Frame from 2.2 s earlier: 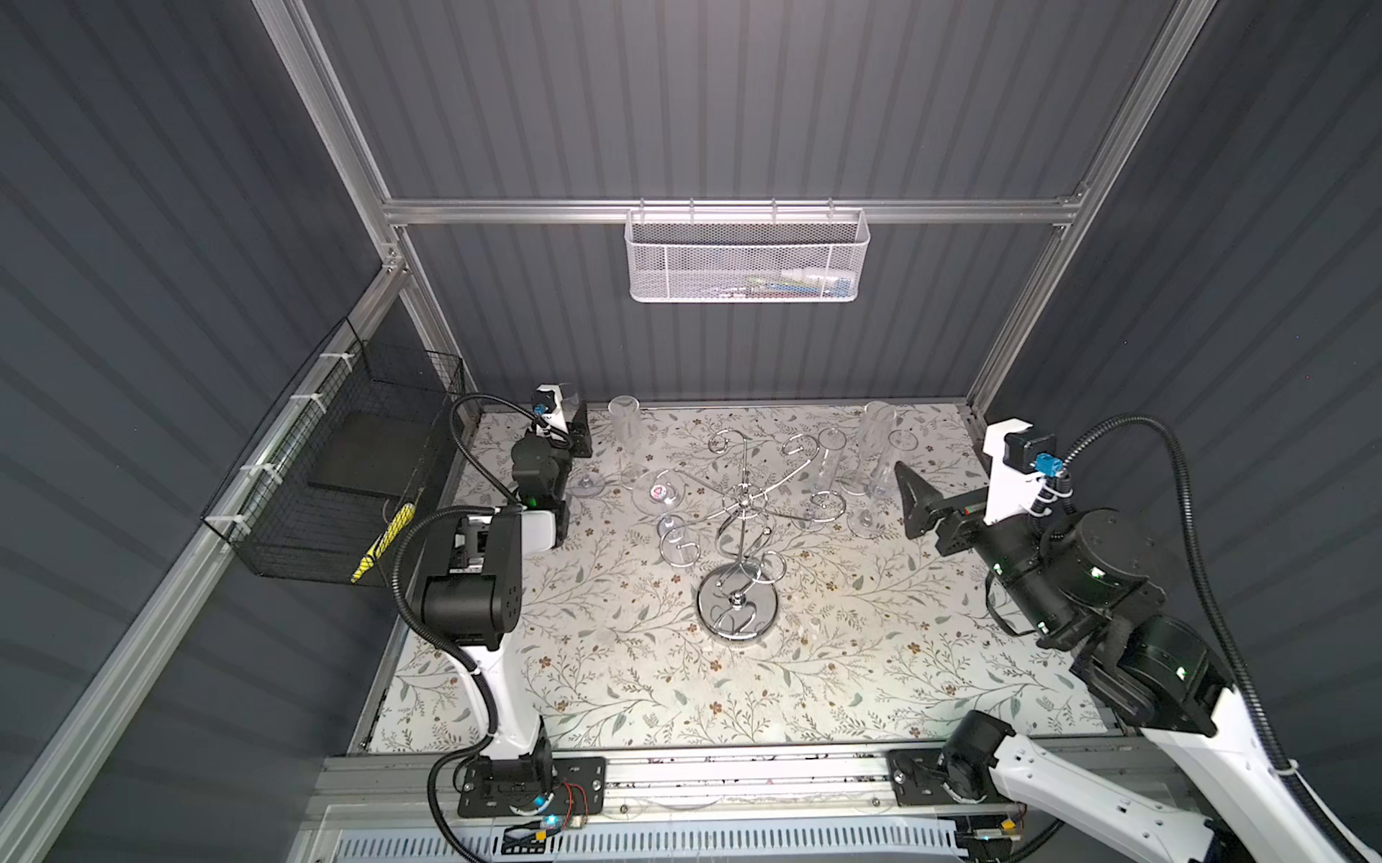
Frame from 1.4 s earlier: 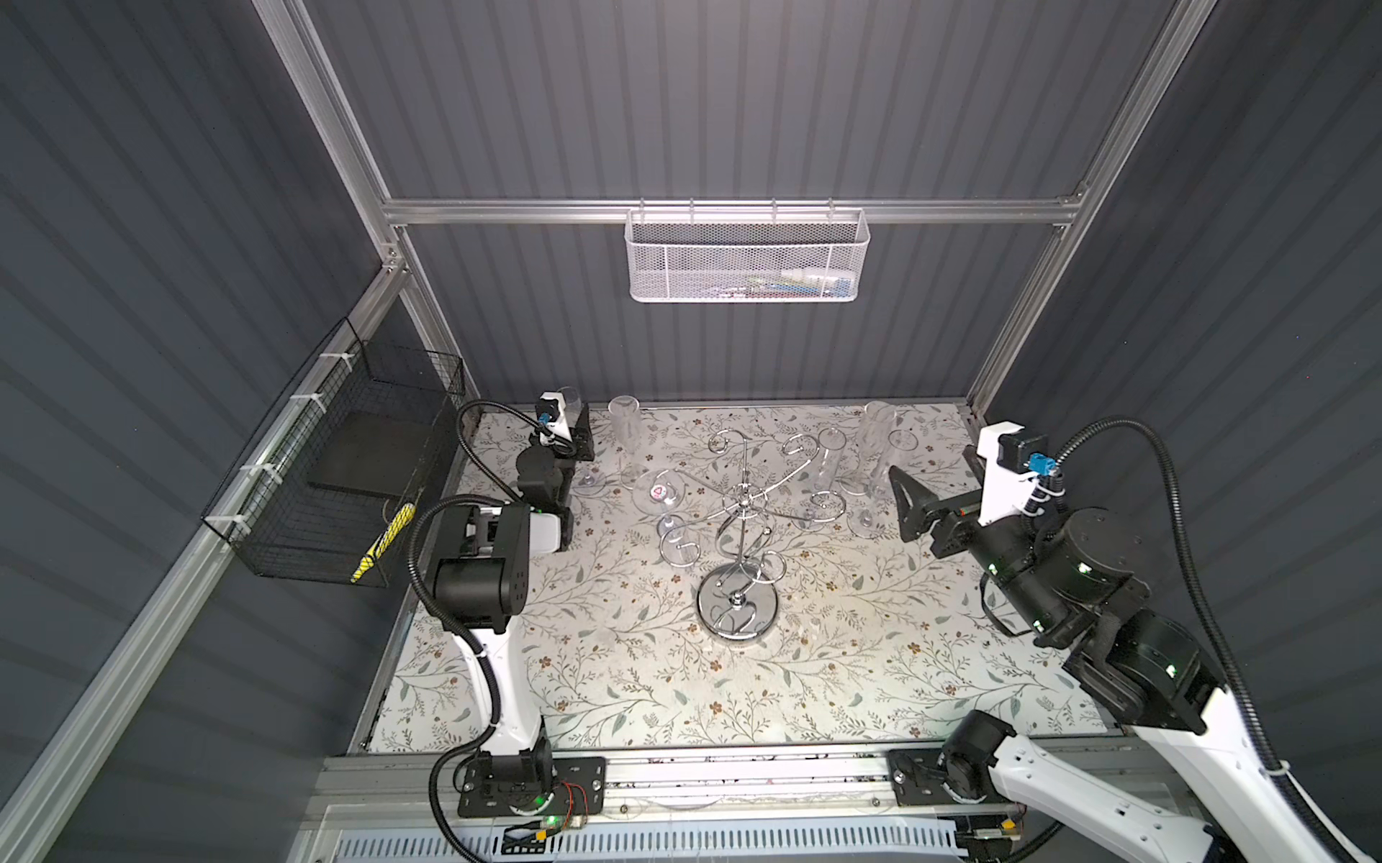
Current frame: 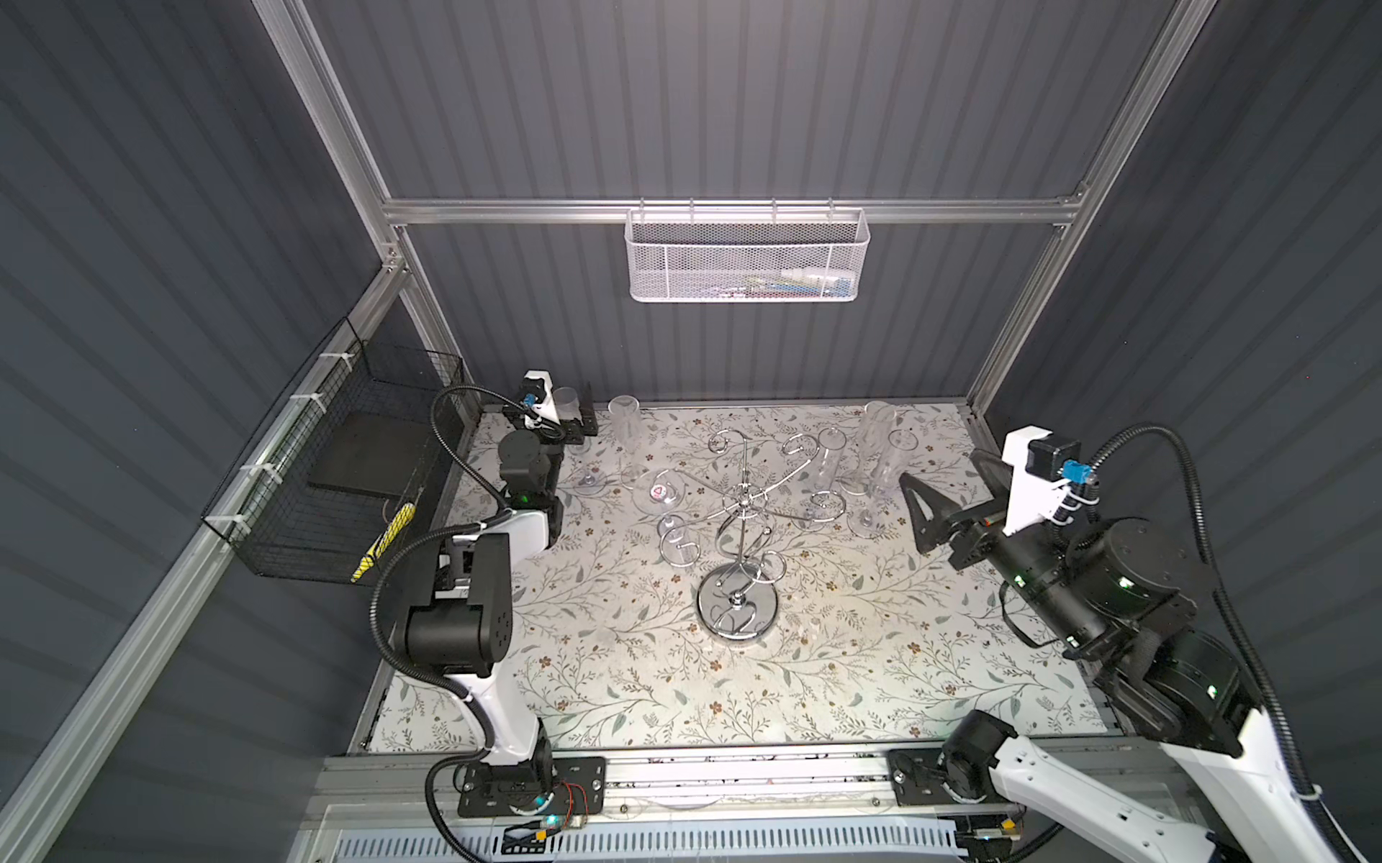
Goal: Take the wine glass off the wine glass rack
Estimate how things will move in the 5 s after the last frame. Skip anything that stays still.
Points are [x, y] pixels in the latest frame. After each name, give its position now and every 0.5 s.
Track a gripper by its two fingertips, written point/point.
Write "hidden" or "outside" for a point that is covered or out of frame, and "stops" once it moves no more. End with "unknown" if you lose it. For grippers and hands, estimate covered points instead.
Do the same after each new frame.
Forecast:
robot's left gripper: [532, 380]/[586, 383] [483, 317]/[548, 313] [507, 420]/[559, 401] [606, 519]/[611, 493] [620, 522]/[617, 498] [627, 520]/[625, 499] [648, 518]/[649, 501] [650, 510]/[650, 500] stops
robot's right gripper: [903, 474]/[968, 451] [914, 460]/[977, 438] [878, 482]/[932, 457] [868, 494]/[920, 472] [865, 495]/[915, 476] [862, 495]/[912, 477] [859, 495]/[908, 479] [865, 498]/[914, 482] [866, 504]/[915, 488] [870, 508]/[918, 492] [877, 510]/[925, 495]

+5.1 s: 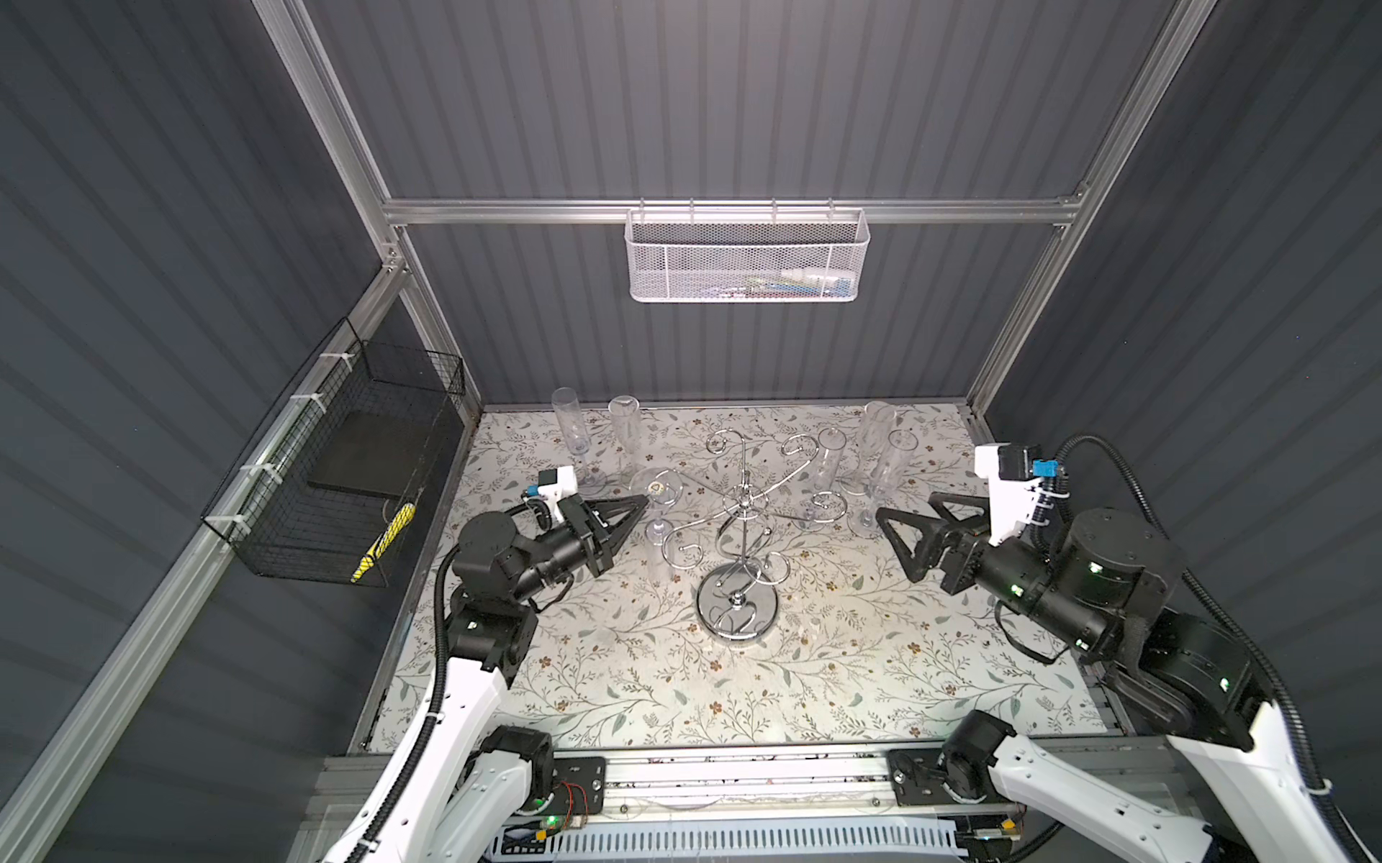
clear wine glass: [661, 518] [660, 507] [663, 500] [670, 498] [672, 505] [673, 513] [682, 525] [704, 544] [672, 544] [631, 497] [610, 401]
robot's left gripper: [645, 500]/[645, 498] [643, 479]/[643, 477] [647, 469]/[647, 468] [658, 471]/[658, 470] [666, 477]/[666, 475] [655, 494]/[654, 493] [667, 498]/[666, 496] [689, 525]/[689, 523] [661, 554]/[661, 553] [620, 504]/[622, 504] [640, 464]/[642, 466]
robot's right gripper: [878, 511]/[927, 495] [885, 514]/[932, 500] [885, 514]/[933, 500] [883, 513]/[929, 501] [880, 516]/[925, 503] [876, 513]/[921, 500] [876, 514]/[921, 501] [877, 514]/[921, 501] [879, 516]/[923, 502] [879, 510]/[921, 494] [852, 458]/[882, 434]

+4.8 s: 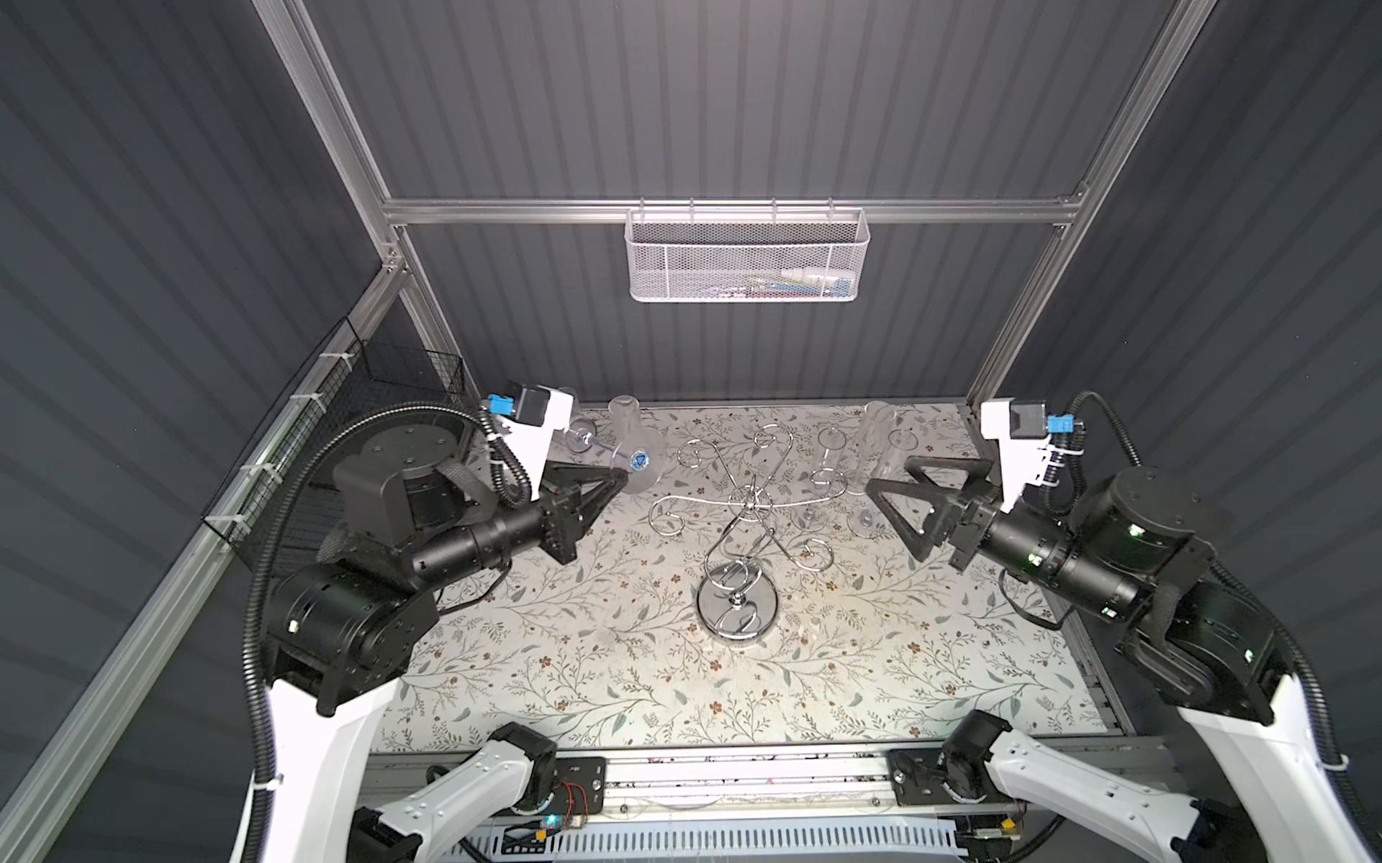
clear wine glass: [605, 447] [640, 371] [708, 353] [733, 356] [737, 359] [748, 360] [785, 366] [769, 393] [759, 402] [740, 387] [663, 337]
robot's left gripper: [623, 475]/[625, 476] [668, 449]/[669, 452] [711, 466]/[712, 469] [727, 478]/[727, 482] [729, 482]/[729, 486] [709, 438]/[728, 504] [723, 353]/[754, 379] [750, 326]/[770, 342] [755, 319]/[765, 328] [748, 311]/[760, 324] [674, 258]/[702, 276]
robot's right gripper: [867, 483]/[902, 461] [804, 445]/[825, 425] [750, 434]/[762, 429] [735, 435]/[741, 433] [730, 436]/[731, 436] [744, 441]/[745, 440] [791, 445]/[792, 443] [782, 465]/[783, 463] [778, 474]/[779, 472] [775, 490]/[816, 438] [851, 474]/[897, 421]

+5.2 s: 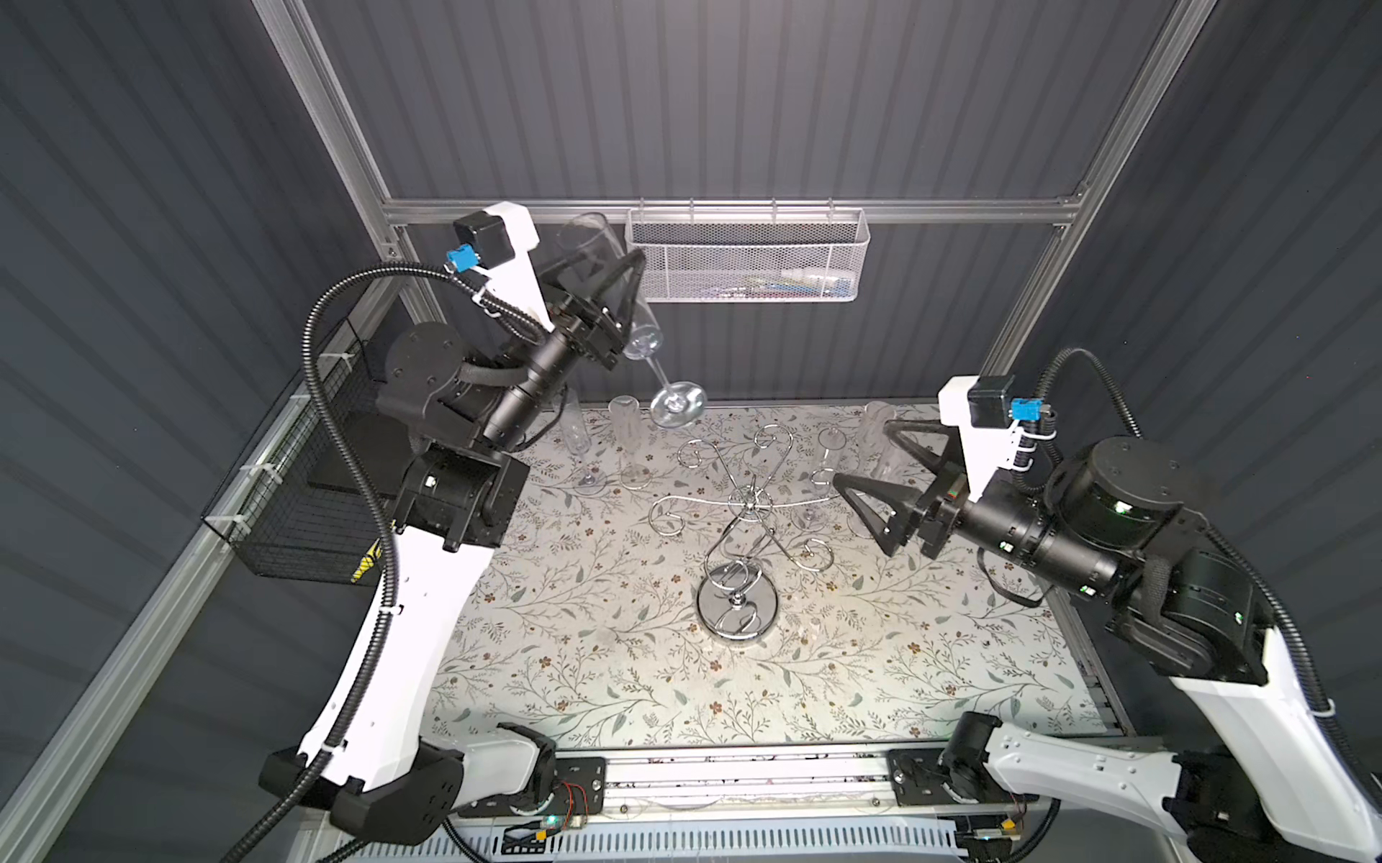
clear wine glass: [633, 317] [586, 367] [595, 427] [611, 463] [621, 471] stops
robot's left gripper: [608, 245]/[638, 255] [548, 296]/[578, 298] [581, 382]/[606, 387] [609, 411]/[630, 420] [617, 425]/[637, 434] [622, 431]/[642, 441] [622, 430]/[645, 441] [612, 424]/[655, 446] [599, 379]/[648, 406] [510, 332]/[581, 349] [457, 508]/[519, 493]
robot's right gripper: [837, 477]/[883, 427] [869, 483]/[918, 434] [896, 491]/[956, 448] [897, 504]/[963, 468] [889, 506]/[958, 474] [890, 505]/[959, 475] [885, 505]/[953, 474] [891, 507]/[960, 476] [911, 493]/[983, 462] [928, 472]/[1007, 442] [948, 496]/[1016, 500]

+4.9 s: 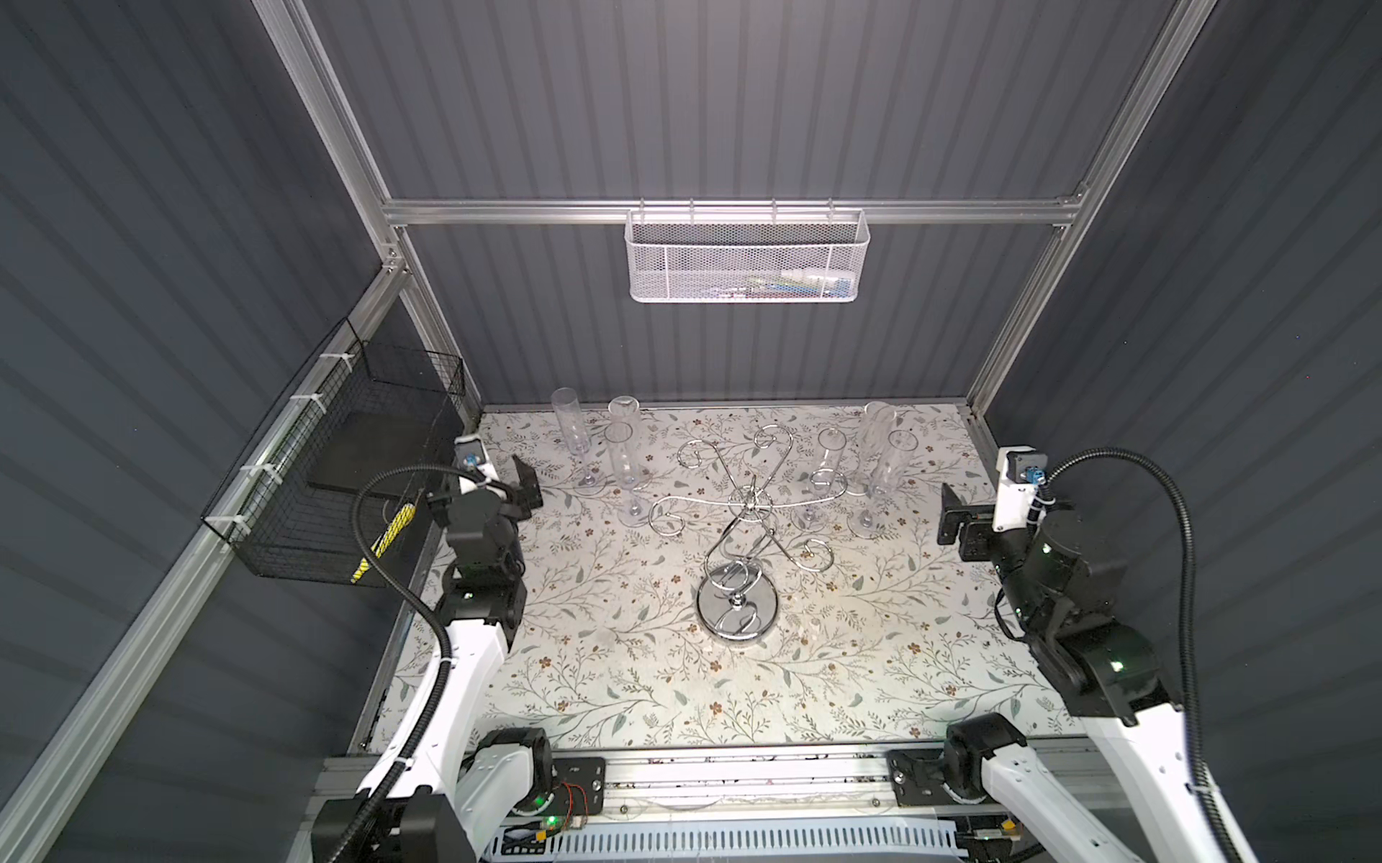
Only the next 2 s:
robot's left gripper: [449, 473]/[514, 458] [504, 549]/[558, 541] [534, 530]/[583, 526] stops
robot's right gripper: [946, 485]/[1021, 481] [908, 543]/[960, 552] [903, 513]/[953, 520] stops

